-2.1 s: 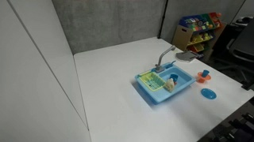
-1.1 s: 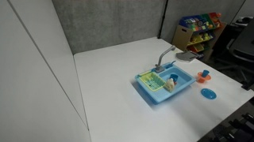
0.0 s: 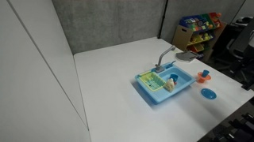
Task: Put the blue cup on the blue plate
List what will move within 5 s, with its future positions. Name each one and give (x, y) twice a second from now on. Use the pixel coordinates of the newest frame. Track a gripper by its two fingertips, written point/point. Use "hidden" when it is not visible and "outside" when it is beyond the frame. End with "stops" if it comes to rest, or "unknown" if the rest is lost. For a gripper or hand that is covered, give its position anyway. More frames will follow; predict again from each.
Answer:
gripper: (248, 72)/(232, 76) (242, 80)/(227, 83) (236, 80)/(221, 82) (225, 77)/(210, 77) (217, 74)/(204, 74) (213, 71)/(200, 70) (214, 70)/(202, 70) (215, 73)/(203, 72) (211, 73)/(202, 73) (208, 73)/(203, 72) (212, 71)/(206, 71)

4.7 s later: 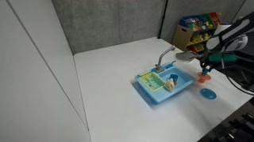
blue cup: (205, 72) (212, 72) (215, 79) (217, 87) (215, 89) (213, 91) stops
gripper: (209, 72)/(203, 72) (216, 72)/(210, 72) (221, 79)/(214, 79) (222, 87)/(215, 87) (220, 91)/(214, 91) (218, 91)/(212, 92) (217, 91)/(211, 91) (217, 91)/(209, 91) (220, 89)/(207, 90) (225, 82)/(211, 83) (233, 79)/(218, 78)

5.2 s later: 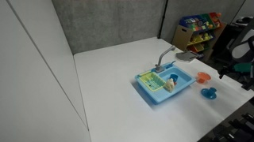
gripper: (236, 80)/(221, 79) (239, 85)/(224, 82) (239, 85)/(223, 83) (236, 86)/(221, 84) (232, 89)/(217, 87) (229, 90)/(215, 88) (228, 91)/(214, 89) (226, 91)/(212, 90) (225, 91)/(211, 90) (225, 92)/(212, 91) (226, 93)/(212, 92)

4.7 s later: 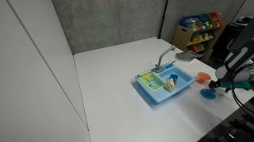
blue cup: (211, 92) (209, 92) (208, 93) (206, 93) (204, 94) (202, 95) (201, 96) (200, 97) stops
blue plate: (208, 94) (206, 94) (204, 95) (202, 96) (200, 96) (198, 98) (197, 99) (196, 100) stops
gripper: (226, 92)/(212, 91) (226, 94)/(212, 93) (223, 94)/(210, 93) (221, 94)/(208, 94) (219, 94)/(206, 95) (216, 95)/(204, 95) (215, 95)/(203, 96) (215, 97)/(202, 98) (217, 97)/(203, 98) (222, 92)/(208, 92) (225, 87)/(211, 89)

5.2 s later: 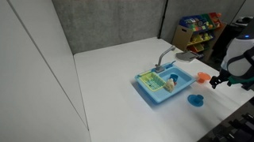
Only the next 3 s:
gripper: (228, 86)/(214, 88) (235, 80)/(220, 83) (238, 73)/(223, 75) (243, 67)/(228, 69) (252, 59)/(238, 61) outside outside

